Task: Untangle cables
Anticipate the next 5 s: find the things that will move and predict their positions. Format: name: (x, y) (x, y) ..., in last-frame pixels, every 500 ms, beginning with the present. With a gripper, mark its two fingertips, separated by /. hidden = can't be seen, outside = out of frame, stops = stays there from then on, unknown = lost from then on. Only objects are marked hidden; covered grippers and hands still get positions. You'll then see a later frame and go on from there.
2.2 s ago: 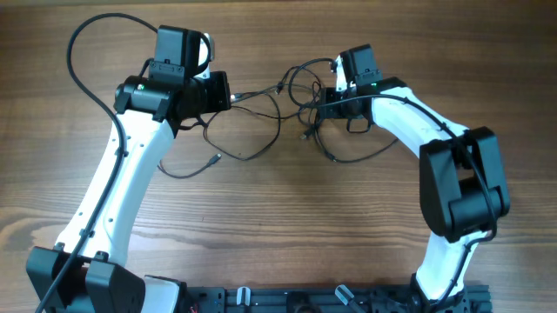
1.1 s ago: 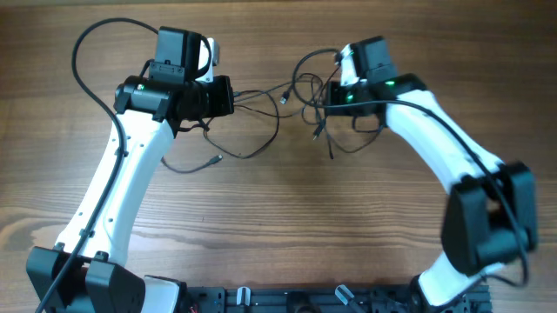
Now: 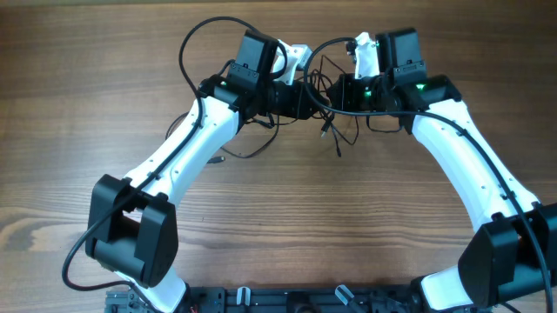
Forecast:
thin black cable: (259, 127) (259, 126) (267, 121) (275, 117) (277, 117) (277, 117) (277, 117) (277, 117) (276, 119) stops
thick black USB cable: (333, 103) (332, 99) (350, 96) (365, 95) (359, 104) (356, 109) (352, 113) (344, 113) (348, 115) (354, 117) (357, 119)
black cable with small plugs: (334, 101) (335, 97) (354, 94) (371, 93) (362, 99) (358, 103) (355, 105) (351, 105) (356, 109) (364, 114) (367, 119)
robot's left gripper: (312, 102)/(326, 104) (314, 102)/(325, 104) (306, 100)/(308, 100) (210, 91)/(213, 90) (263, 85)/(278, 84) (296, 114)/(310, 116) (315, 123)/(326, 126) (328, 124)/(331, 126) (295, 117)/(296, 117) (226, 66)/(229, 66) (238, 87)/(244, 87)
robot's right gripper: (329, 93)/(329, 93) (330, 89)/(331, 89) (341, 88)/(341, 88) (406, 77)/(406, 77) (371, 83)/(371, 83) (357, 89)/(357, 89) (347, 90)/(347, 90) (347, 83)/(347, 83) (375, 91)/(376, 91) (399, 104)/(399, 104) (384, 114)/(407, 120)

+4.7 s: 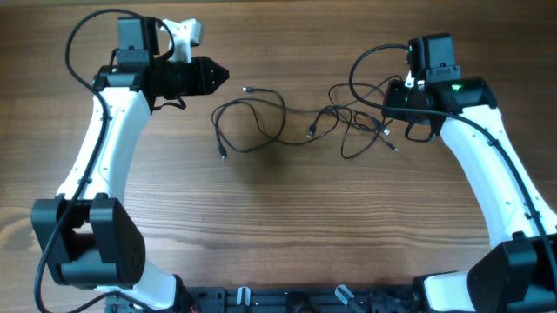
thick black USB cable: (357, 118) (357, 120) (357, 120) (357, 120) (357, 120) (357, 120) (357, 120) (357, 120) (355, 125) (354, 131) (356, 136)
black cable with small plugs: (367, 116) (367, 120) (367, 120) (367, 120) (367, 120) (367, 120) (367, 120) (367, 121) (365, 126) (363, 132) (365, 134)
robot's left gripper: (224, 75)/(229, 74) (240, 90)/(246, 90) (245, 94)/(251, 94) (244, 94)/(250, 94) (244, 95)/(250, 95) (245, 101)/(251, 101) (294, 109)/(309, 116) (322, 115)/(335, 123) (331, 101)/(342, 110) (341, 113)/(345, 116) (331, 126)/(342, 132)
robot's right gripper: (398, 104)/(398, 104) (364, 109)/(395, 114) (376, 102)/(417, 105) (336, 108)/(369, 96) (334, 126)/(347, 125) (348, 128)/(348, 128) (367, 99)/(367, 99) (369, 101)/(370, 101) (369, 108)/(369, 108) (360, 108)/(361, 108) (371, 105)/(372, 105)

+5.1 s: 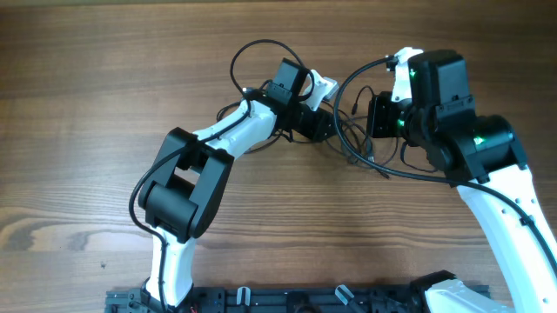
thin black cable: (275, 122) (275, 122) (275, 122) (261, 122) (247, 123) (233, 123) (232, 123) (231, 123) (231, 123) (246, 104) (277, 99)
thick black USB cable: (356, 137) (356, 137) (356, 141) (340, 135) (325, 129) (309, 123) (294, 126) (280, 128) (274, 129) (305, 101) (335, 111)
black cable with small plugs: (366, 135) (366, 135) (364, 138) (338, 129) (313, 120) (287, 111) (279, 111) (271, 110) (268, 110) (319, 101) (379, 112)
robot's left gripper: (329, 126)/(340, 132) (317, 125)/(330, 130) (334, 133)/(335, 134) (233, 84)/(234, 84) (230, 91)/(230, 91) (271, 83)/(271, 83) (260, 56)/(260, 56) (259, 58)/(259, 58) (259, 56)/(259, 56) (233, 46)/(233, 46) (209, 47)/(209, 47)
robot's right gripper: (372, 105)/(372, 105) (372, 102)/(372, 102) (372, 101)/(373, 101) (406, 101)/(406, 101) (426, 107)/(438, 111) (356, 100)/(379, 96) (304, 112)/(319, 103) (306, 102)/(310, 100) (285, 109)/(300, 101) (371, 108)/(371, 108) (455, 124)/(455, 124)

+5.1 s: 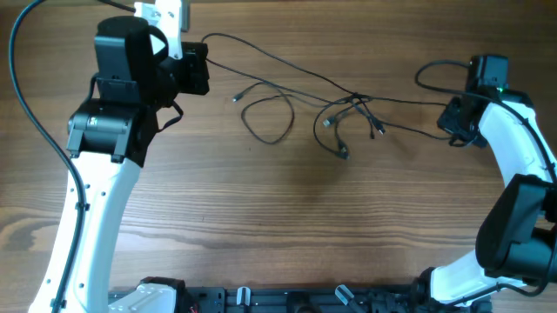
thin black cable: (283, 97) (301, 134) (300, 145) (298, 145) (298, 145) (298, 145) (298, 145) (297, 145) (283, 129) (274, 116) (273, 112)
thick black USB cable: (341, 113) (336, 114) (333, 118) (332, 118) (332, 118) (332, 118) (332, 118) (332, 118) (319, 113) (311, 110) (308, 111)
black cable with small plugs: (392, 115) (400, 123) (383, 129) (370, 129) (363, 127) (362, 125) (362, 125) (362, 125) (347, 120) (334, 114) (328, 110)
robot's left gripper: (204, 47)/(204, 47) (93, 50)/(93, 50) (119, 58)/(127, 56) (209, 73)/(219, 72) (285, 99)/(297, 102) (320, 125)/(332, 128) (325, 138)/(335, 141) (330, 136)/(330, 136) (300, 98)/(300, 98) (293, 77)/(293, 77) (284, 64)/(284, 64)
robot's right gripper: (460, 130)/(460, 130) (480, 137)/(480, 138) (443, 124)/(443, 124) (396, 119)/(396, 119) (390, 115)/(390, 115) (389, 103)/(389, 104) (389, 104)/(389, 104) (389, 105)/(390, 105) (383, 104)/(402, 107) (335, 105)/(354, 101) (329, 110)/(350, 109)

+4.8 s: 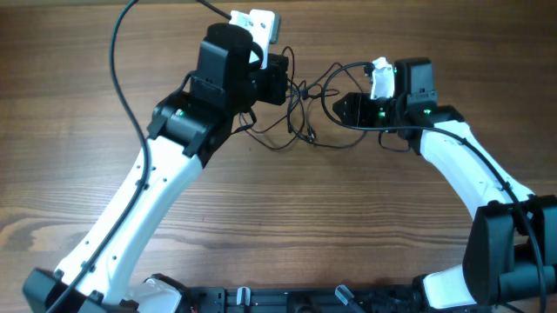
thin black cable: (274, 110) (272, 115) (274, 119) (274, 119) (287, 110) (262, 87) (253, 107) (254, 121) (249, 145) (245, 162) (245, 162)
thick black USB cable: (309, 110) (306, 113) (306, 116) (306, 117) (329, 123) (363, 115) (349, 115) (328, 130) (322, 135) stops
black cable with small plugs: (329, 110) (326, 111) (324, 115) (319, 115) (338, 111) (388, 110) (379, 107) (357, 116) (352, 124) (353, 129) (356, 129)
robot's left gripper: (287, 61)/(287, 61) (285, 65)/(285, 65) (291, 72)/(291, 72) (291, 74)/(291, 74) (264, 62)/(264, 62) (162, 45)/(162, 45) (171, 60)/(171, 60) (185, 63)/(185, 63) (216, 69)/(218, 69) (243, 81)/(245, 81) (248, 81)/(250, 82)
robot's right gripper: (335, 107)/(355, 108) (318, 106)/(341, 109) (314, 93)/(335, 107) (306, 102)/(319, 111) (378, 119)/(379, 119) (452, 128)/(452, 129) (427, 125)/(428, 126) (364, 125)/(364, 125) (351, 115)/(386, 118) (354, 86)/(394, 87) (351, 120)/(370, 121)

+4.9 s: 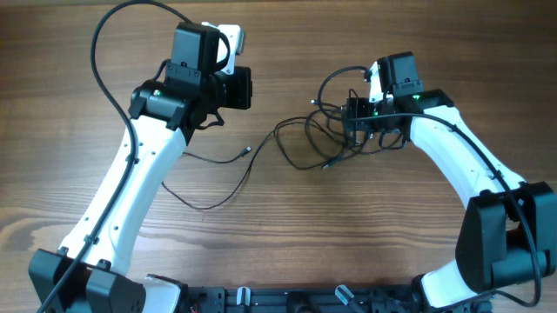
thick black USB cable: (320, 136) (319, 136) (330, 136) (341, 136) (350, 136) stops
black cable with small plugs: (355, 129) (360, 130) (368, 131) (376, 133) (383, 135) (383, 135) (384, 135) (385, 135) (385, 135) (385, 135) (394, 123)
robot's left gripper: (248, 81)/(250, 81) (255, 103)/(257, 104) (307, 123)/(320, 129) (326, 139)/(338, 144) (319, 128)/(344, 150) (324, 134)/(336, 152) (289, 121)/(289, 121) (290, 126)/(290, 126) (288, 131)/(289, 131) stops
robot's right gripper: (345, 118)/(374, 119) (363, 105)/(364, 105) (448, 109)/(448, 109) (473, 121)/(474, 121) (432, 112)/(432, 112) (422, 113)/(422, 114) (406, 109)/(407, 109) (374, 118)/(390, 121) (379, 124)/(397, 129) (393, 141)/(394, 141) (409, 113)/(410, 113)

